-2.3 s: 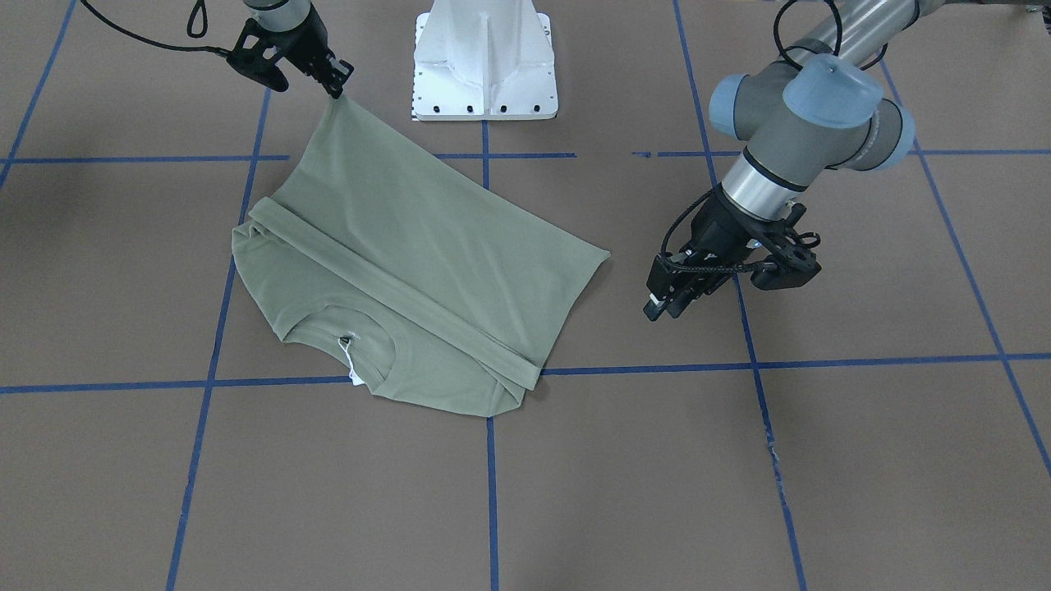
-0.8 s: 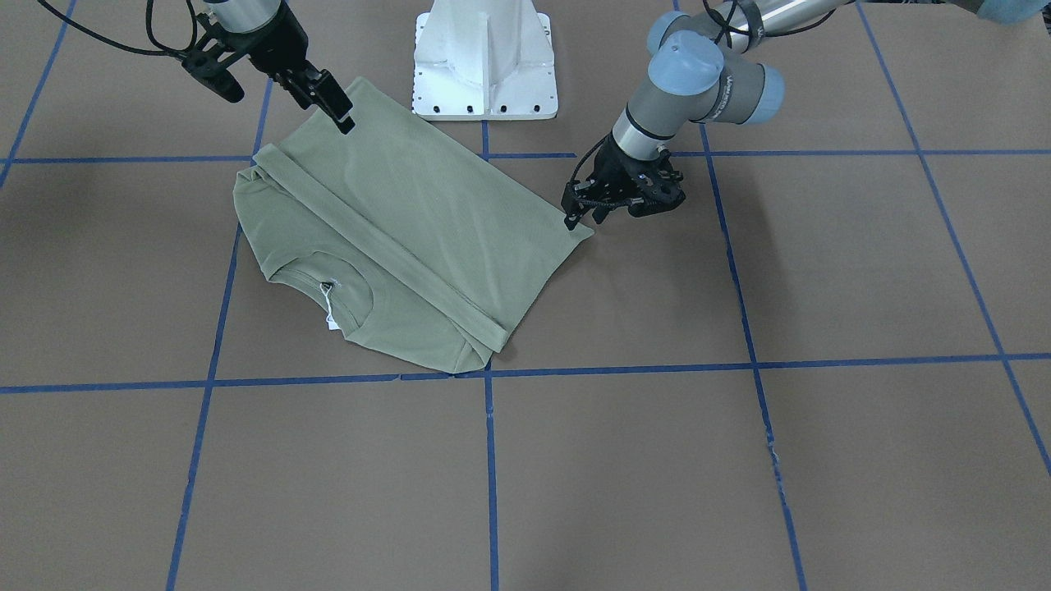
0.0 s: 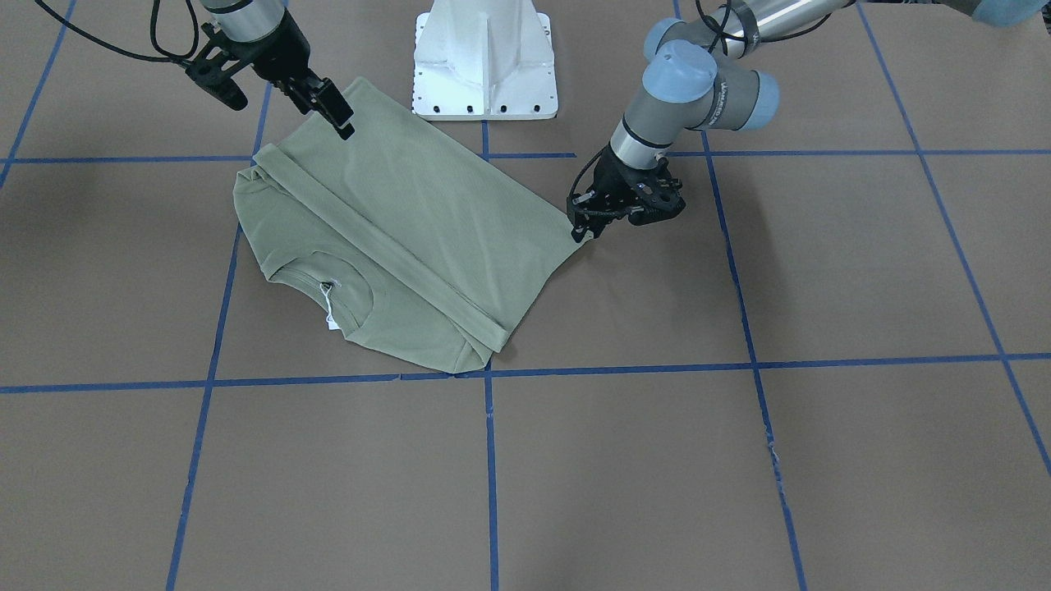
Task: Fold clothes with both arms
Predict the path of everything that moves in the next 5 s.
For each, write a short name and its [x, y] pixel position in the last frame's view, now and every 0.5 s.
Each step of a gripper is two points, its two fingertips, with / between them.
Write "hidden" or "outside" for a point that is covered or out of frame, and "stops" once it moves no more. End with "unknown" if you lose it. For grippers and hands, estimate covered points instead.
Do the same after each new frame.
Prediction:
green T-shirt: [402, 235] [431, 274] [459, 314] [477, 339] [483, 351] stops
robot's left gripper: [590, 238]/[574, 241] [613, 278]/[612, 278] [639, 399]/[637, 399] [615, 512]/[613, 513] [606, 490]/[581, 496] [630, 413]/[602, 416] [644, 403]/[617, 406] stops
robot's right gripper: [349, 137]/[311, 114] [356, 145]/[318, 122] [360, 148]/[322, 126] [354, 154]/[318, 131] [379, 177]/[341, 154] [428, 183]/[379, 173] [450, 180]/[398, 190] [459, 183]/[416, 196] [459, 186]/[425, 197] [446, 193]/[440, 195] [435, 198]/[435, 198]

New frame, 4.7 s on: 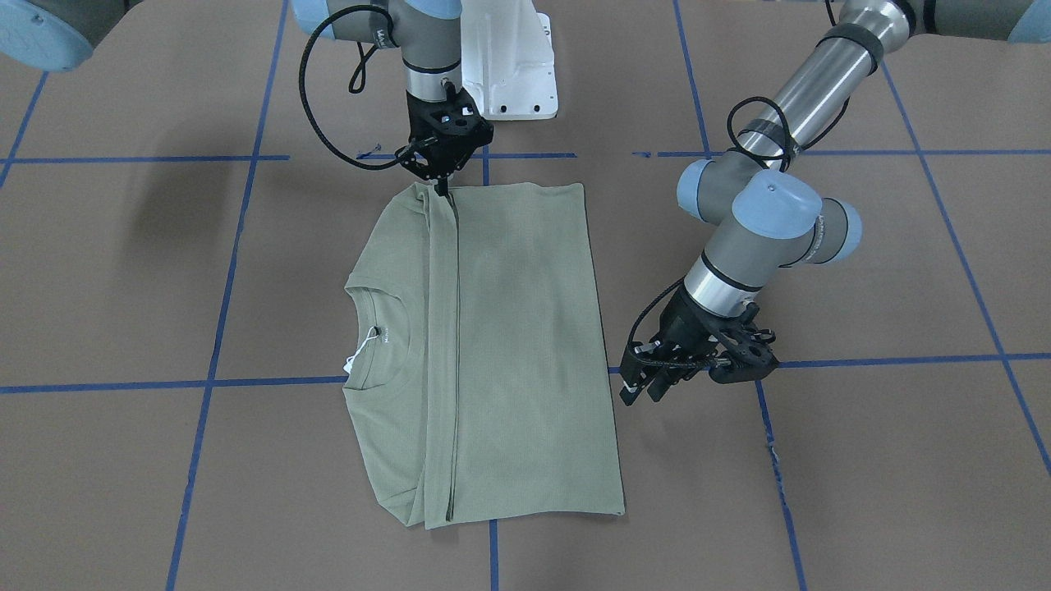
robot's left gripper: [651, 400]/[625, 403] [648, 398]/[622, 402] [640, 394]/[615, 398] [637, 392]/[612, 396] [636, 392]/[612, 397] [626, 369]/[602, 370] [632, 345]/[607, 344] [636, 337]/[612, 337] [637, 336]/[612, 336] [638, 331]/[614, 330] [643, 319]/[619, 317]
robot's right gripper: [443, 195]/[442, 195] [423, 201]/[422, 201] [396, 195]/[395, 196] [377, 192]/[377, 192] [387, 187]/[364, 191] [410, 218]/[353, 226] [433, 289]/[374, 298] [435, 334]/[377, 345] [391, 373]/[330, 387] [360, 376]/[293, 393] [419, 400]/[352, 414]

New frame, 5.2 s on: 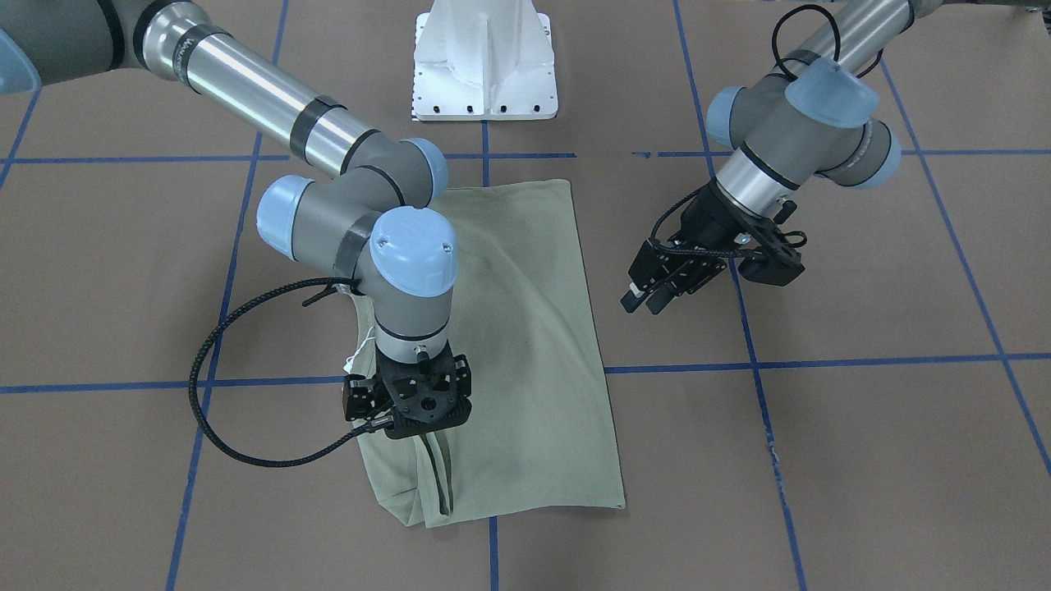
robot's right gripper: [439, 413]/[372, 427] [441, 425]/[379, 440] [359, 468]/[292, 486] [368, 447]/[295, 464] [408, 304]/[347, 302] [425, 233]/[378, 216] [411, 218]/[379, 197] [410, 215]/[382, 196] [407, 215]/[385, 200] [398, 208]/[397, 207] [402, 198]/[400, 197]

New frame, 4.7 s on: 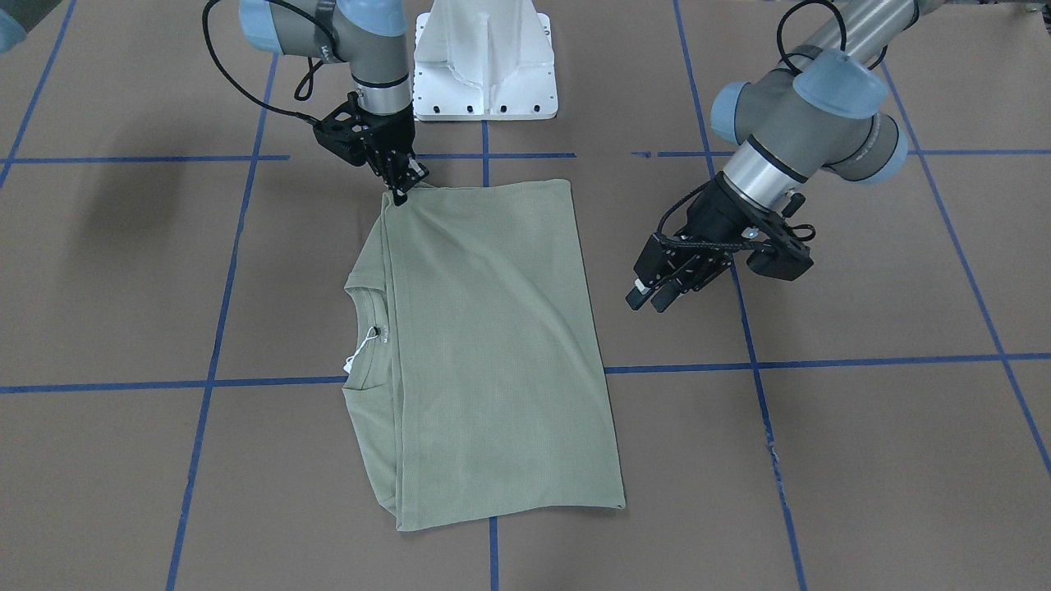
green T-shirt: [483, 351] [483, 351] [483, 351] [483, 351] [483, 351] [483, 351] [483, 351] [483, 351] [483, 351] [479, 320] [475, 288]
robot's left gripper: [654, 310]/[630, 307] [652, 305]/[630, 303] [611, 229]/[592, 230] [584, 195]/[562, 201] [572, 180]/[550, 187] [568, 180]/[546, 186] [570, 187]/[549, 193] [566, 189]/[546, 195] [553, 190]/[551, 190] [541, 152]/[540, 152] [529, 91]/[528, 91]
robot's right gripper: [400, 205]/[399, 204] [402, 197]/[400, 196] [401, 196]/[399, 195] [404, 194]/[402, 193] [405, 193]/[403, 192] [405, 193]/[403, 192] [405, 193]/[403, 192] [405, 193]/[403, 191] [404, 192]/[402, 191] [400, 168]/[398, 167] [388, 128]/[386, 127]

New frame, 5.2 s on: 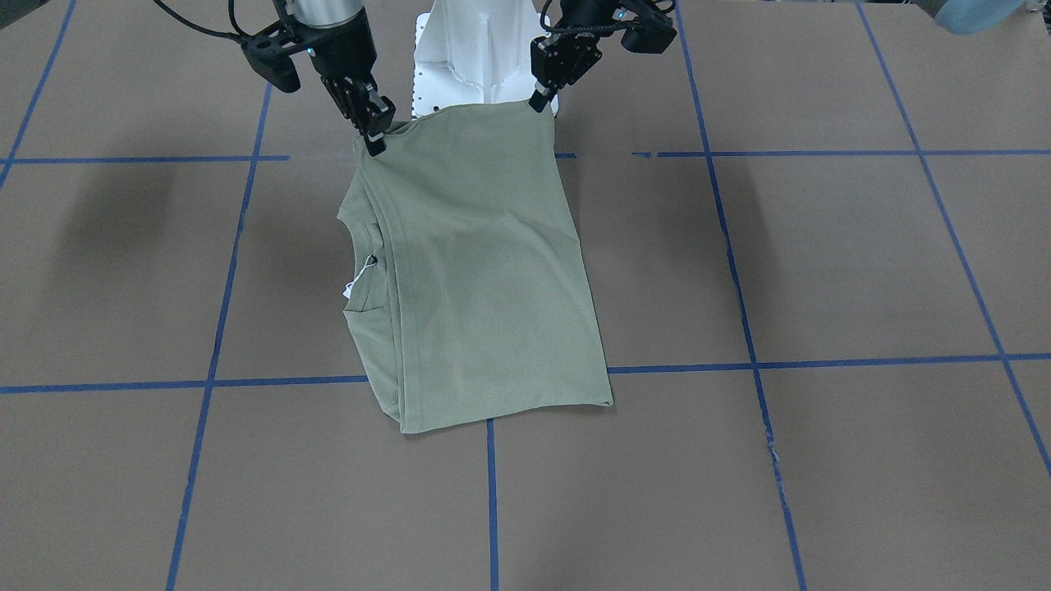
green T-shirt: [473, 273] [476, 302] [478, 331] [481, 339] stops
robot's left gripper: [534, 112]/[533, 112] [553, 188]/[552, 188] [578, 287]/[576, 287] [598, 370]/[596, 370] [650, 426]/[625, 434] [683, 425]/[644, 432] [753, 374]/[713, 368] [772, 353]/[733, 346] stops
robot's right gripper: [378, 153]/[377, 152] [382, 240]/[380, 238] [395, 314]/[393, 312] [403, 365]/[400, 363] [394, 439]/[359, 425] [316, 462]/[254, 443] [235, 444]/[178, 425] [343, 365]/[335, 363] [436, 346]/[436, 346] [426, 405]/[426, 405] [356, 461]/[356, 461]

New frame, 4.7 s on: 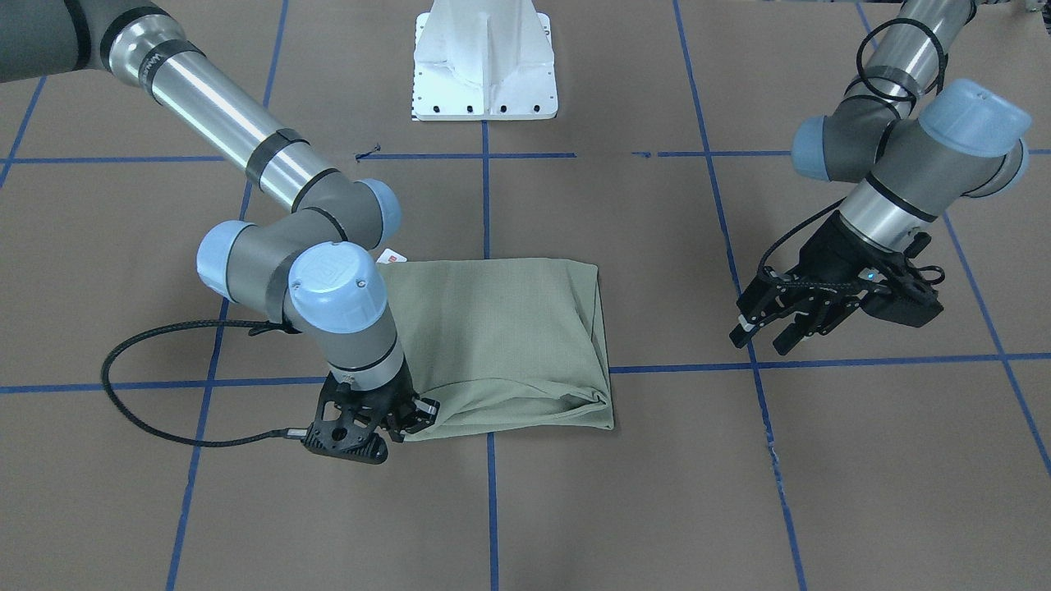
robot's left gripper: [776, 352]/[735, 344] [782, 353]/[742, 346] [865, 358]/[818, 346] [1017, 326]/[963, 310] outside outside outside outside outside outside outside
robot's right gripper: [404, 434]/[404, 434] [318, 462]/[318, 462] [149, 414]/[149, 414] outside outside outside outside outside stops

